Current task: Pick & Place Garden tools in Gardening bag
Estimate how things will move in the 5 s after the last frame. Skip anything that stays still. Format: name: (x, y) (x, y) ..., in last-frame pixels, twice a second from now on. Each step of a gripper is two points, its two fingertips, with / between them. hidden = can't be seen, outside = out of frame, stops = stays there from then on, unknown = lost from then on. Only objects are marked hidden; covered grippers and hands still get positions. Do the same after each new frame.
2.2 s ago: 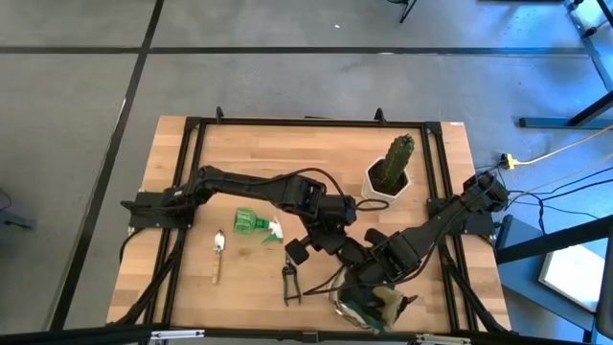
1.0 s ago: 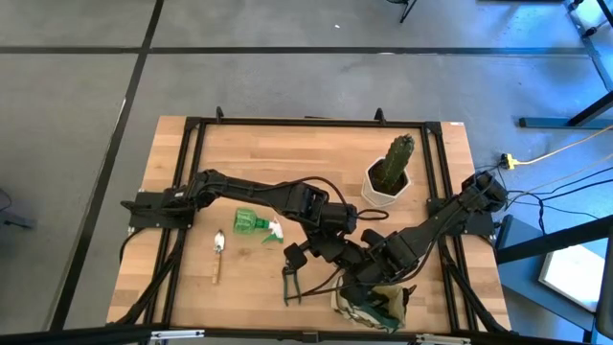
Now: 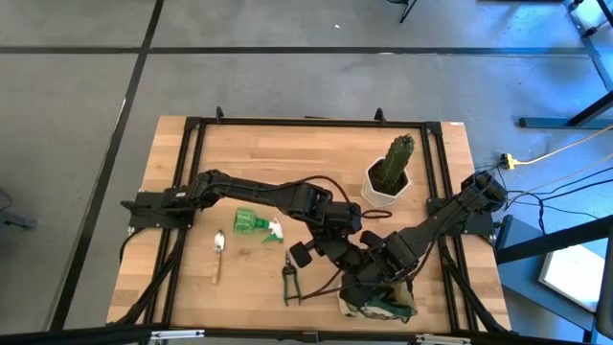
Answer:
canvas gardening bag: (376, 296) (376, 295) (373, 294) (365, 290) (358, 287) (357, 286) (358, 286) (357, 286) stops
robot's left gripper: (333, 261)/(333, 261) (332, 264)/(332, 264) (331, 264)/(331, 264) (334, 262)/(328, 266) (341, 243)/(331, 252) (336, 227)/(327, 237) (343, 192)/(339, 203) (337, 181)/(335, 192) (338, 184)/(335, 195) (337, 184)/(334, 195) (315, 169)/(312, 177)

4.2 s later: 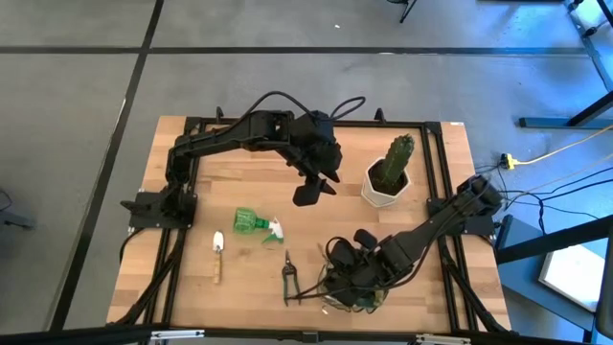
robot's left gripper: (338, 184)/(335, 195) (334, 178)/(331, 189) (309, 176)/(306, 182) (319, 212)/(317, 215) (334, 204)/(334, 206) (316, 189)/(316, 189) (297, 189)/(297, 189) (294, 187)/(294, 188) (293, 192)/(293, 192) (287, 211)/(287, 211) (310, 223)/(310, 223)
robot's right gripper: (337, 268)/(339, 265) (336, 274)/(341, 263) (327, 261)/(334, 250) (322, 263)/(329, 251) (357, 268)/(361, 256) (370, 243)/(369, 232) (363, 233)/(360, 224) (368, 235)/(366, 229) (360, 228)/(361, 224) (362, 235)/(361, 229) (368, 245)/(366, 239)

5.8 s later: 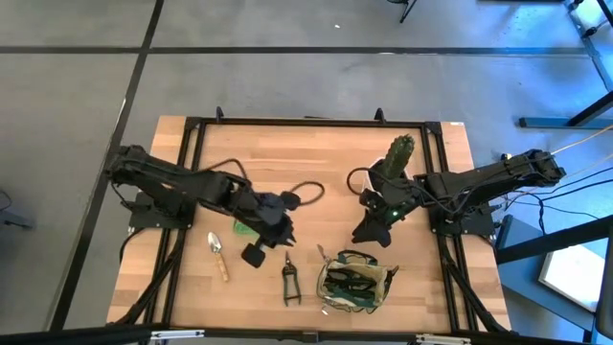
robot's left gripper: (294, 242)/(292, 245) (300, 241)/(296, 246) (293, 243)/(293, 243) (303, 246)/(303, 246) (298, 242)/(298, 242) (300, 240)/(300, 240) (300, 239)/(300, 239) (307, 245)/(307, 245) (306, 243)/(306, 243) (312, 252)/(312, 252) (318, 246)/(318, 246)
robot's right gripper: (352, 242)/(352, 236) (345, 242)/(345, 236) (343, 236)/(338, 231) (316, 243)/(318, 239) (305, 243)/(309, 242) (313, 250)/(313, 250) (323, 254)/(323, 254) (312, 251)/(312, 251) (314, 243)/(314, 243) stops

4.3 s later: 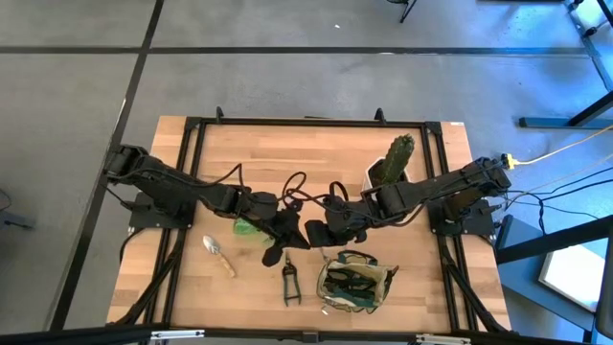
robot's left gripper: (310, 247)/(310, 248) (318, 247)/(318, 247) (314, 250)/(314, 250) (319, 253)/(319, 253) (323, 248)/(323, 248) (323, 248)/(323, 248) (330, 252)/(330, 252) (327, 257)/(327, 257) (327, 250)/(327, 250) stops
robot's right gripper: (315, 244)/(315, 244) (316, 244)/(316, 244) (316, 244)/(316, 244) (316, 244)/(316, 244) (316, 244)/(316, 244) (316, 246)/(316, 246) (317, 247)/(317, 247) (314, 253)/(314, 253) (323, 252)/(323, 252) stops

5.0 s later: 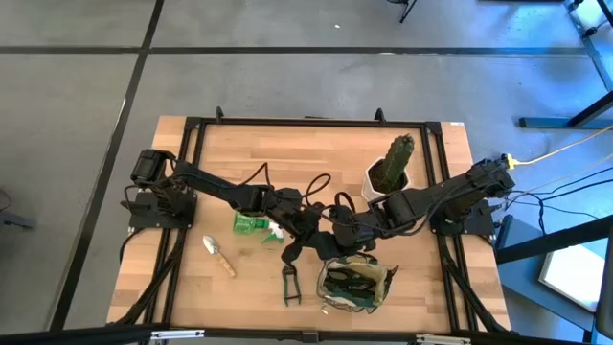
robot's left gripper: (328, 250)/(328, 250) (328, 250)/(328, 250) (327, 250)/(327, 250) (327, 252)/(327, 252) (328, 239)/(328, 239) (325, 243)/(325, 243) (325, 243)/(325, 243) (324, 244)/(324, 244) (324, 245)/(324, 245) (309, 260)/(309, 261) (303, 262)/(303, 262)
robot's right gripper: (324, 255)/(324, 255) (326, 260)/(326, 260) (322, 261)/(322, 261) (316, 264)/(316, 264) (318, 250)/(318, 250) (338, 256)/(338, 256) (331, 258)/(331, 258) (331, 259)/(331, 259) (319, 246)/(319, 246) (344, 263)/(344, 263) (383, 282)/(383, 282)

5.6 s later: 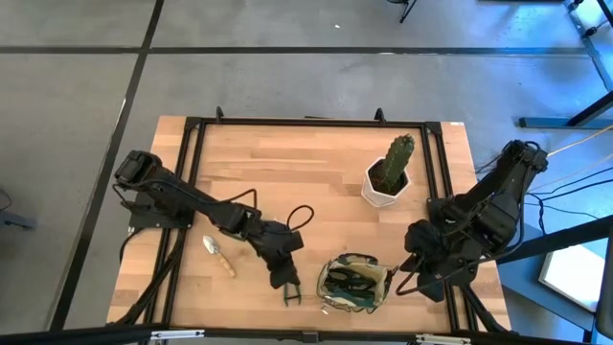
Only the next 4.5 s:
robot's left gripper: (299, 283)/(299, 283) (317, 261)/(317, 261) (311, 277)/(311, 277) (300, 281)/(300, 281) (295, 284)/(295, 284) (287, 292)/(288, 293) (287, 280)/(295, 285) (282, 282)/(291, 287) (280, 279)/(289, 283) (280, 279)/(281, 280)

